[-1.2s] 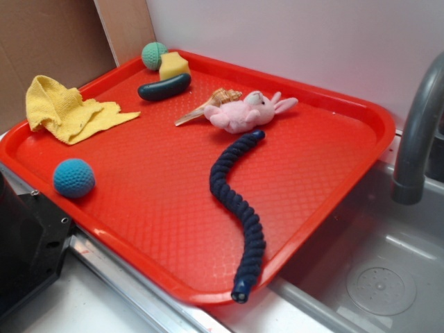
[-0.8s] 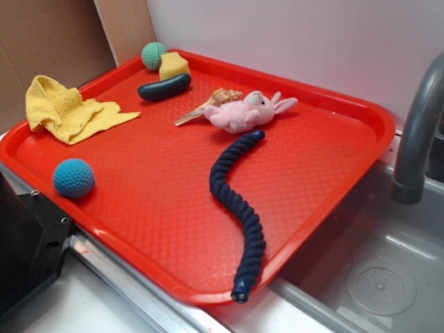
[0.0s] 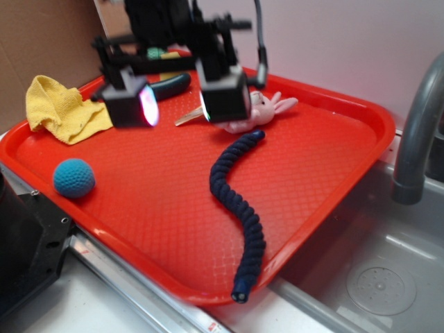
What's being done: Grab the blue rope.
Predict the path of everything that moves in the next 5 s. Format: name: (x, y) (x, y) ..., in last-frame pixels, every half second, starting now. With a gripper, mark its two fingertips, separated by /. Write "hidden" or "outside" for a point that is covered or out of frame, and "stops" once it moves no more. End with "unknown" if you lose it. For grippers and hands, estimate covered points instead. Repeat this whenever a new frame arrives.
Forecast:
dark blue rope: (237, 207) (237, 207) (237, 207) (243, 206) (271, 204) (269, 204) (255, 199) (242, 194) (242, 194) (236, 193) (232, 161)
robot's right gripper: (153, 127)/(226, 120) (164, 147)/(237, 140) (169, 177)/(237, 174) (211, 210)/(276, 206) (259, 228)/(327, 225) (235, 255)/(305, 258) (198, 222)/(262, 229) (207, 200)/(268, 206) (226, 207)/(287, 214) (230, 216)/(267, 219) (229, 198)/(253, 205)

